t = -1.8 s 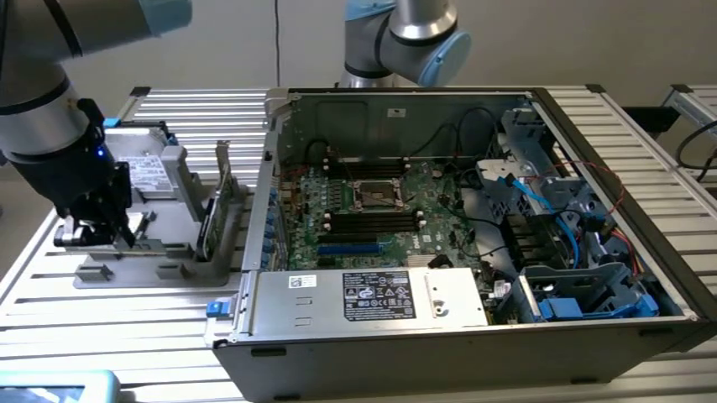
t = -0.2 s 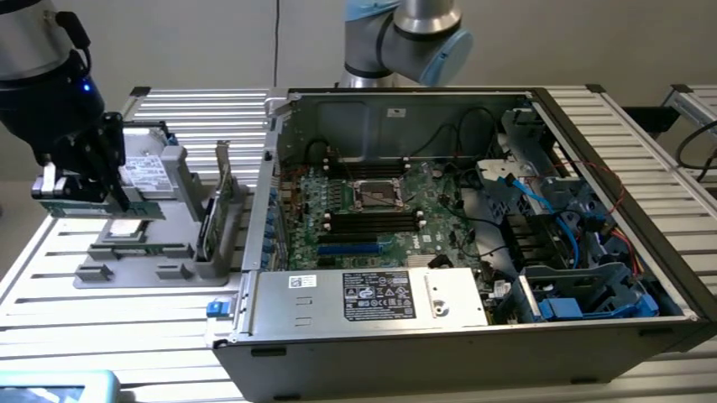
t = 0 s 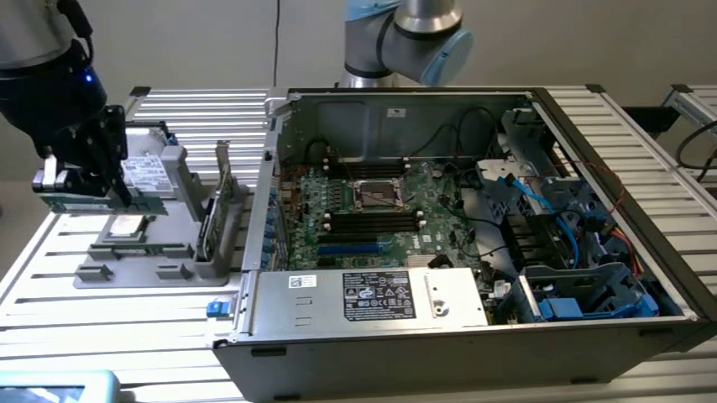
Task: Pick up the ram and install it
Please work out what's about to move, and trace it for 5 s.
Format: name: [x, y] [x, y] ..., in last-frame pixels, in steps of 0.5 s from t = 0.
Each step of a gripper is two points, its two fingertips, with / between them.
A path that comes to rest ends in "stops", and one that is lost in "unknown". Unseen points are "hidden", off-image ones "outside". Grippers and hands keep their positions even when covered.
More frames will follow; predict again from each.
green RAM stick: [104, 206] [109, 196] [116, 183] [127, 168] [144, 152] [165, 147] [188, 145] [211, 143] [234, 142] [258, 145] [282, 149]
gripper: [121, 204]/[120, 206] [127, 192]/[126, 194] [135, 179]/[134, 181] [147, 163]/[146, 166] [163, 148]/[162, 150] [184, 141]/[183, 143] [207, 139]/[206, 142] [230, 138]/[229, 141] [253, 138]/[253, 140] [277, 140]/[277, 142] [301, 146]/[301, 148]

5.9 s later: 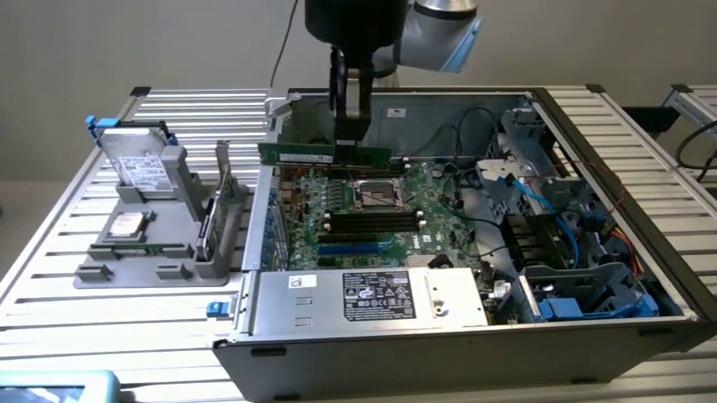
green RAM stick: [325, 156] [344, 158] [363, 161] [367, 156] [371, 151] [376, 145] [380, 140] [379, 138] [377, 136] stops
gripper: [343, 154]/[343, 156] [365, 157]/[365, 159] [381, 159]/[381, 161] [386, 155]/[386, 157] [389, 148]/[389, 150] [394, 143]/[394, 145] [396, 137]/[396, 138] [394, 132]/[395, 133] stops

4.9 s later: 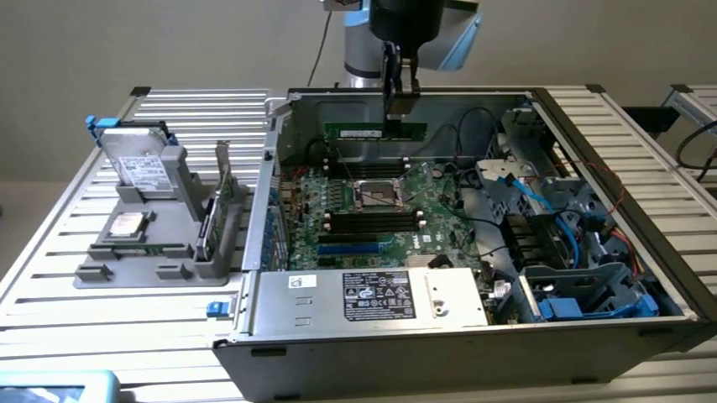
green RAM stick: [375, 132] [375, 137] [375, 142] [375, 146] [375, 149] [375, 153] [375, 157] [375, 161] [375, 164] [375, 168] [376, 174]
gripper: [390, 129]/[390, 130] [390, 134]/[390, 135] [390, 139]/[390, 140] [390, 142]/[390, 143] [389, 145]/[390, 146] [389, 150]/[389, 152] [390, 155]/[390, 156] [390, 158]/[390, 159] [390, 160]/[390, 162] [390, 166]/[390, 167] [390, 173]/[391, 175]

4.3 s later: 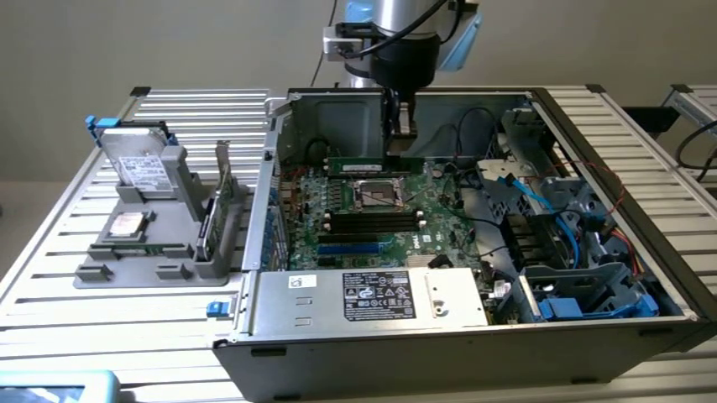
green RAM stick: [375, 166] [376, 172] [376, 177] [376, 183] [376, 189] [376, 193] [376, 197] stops
gripper: [390, 163]/[390, 165] [390, 170]/[390, 171] [390, 177]/[390, 178] [390, 182]/[390, 184] [389, 187]/[389, 189] [389, 192]/[389, 193] [389, 195]/[389, 196] stops

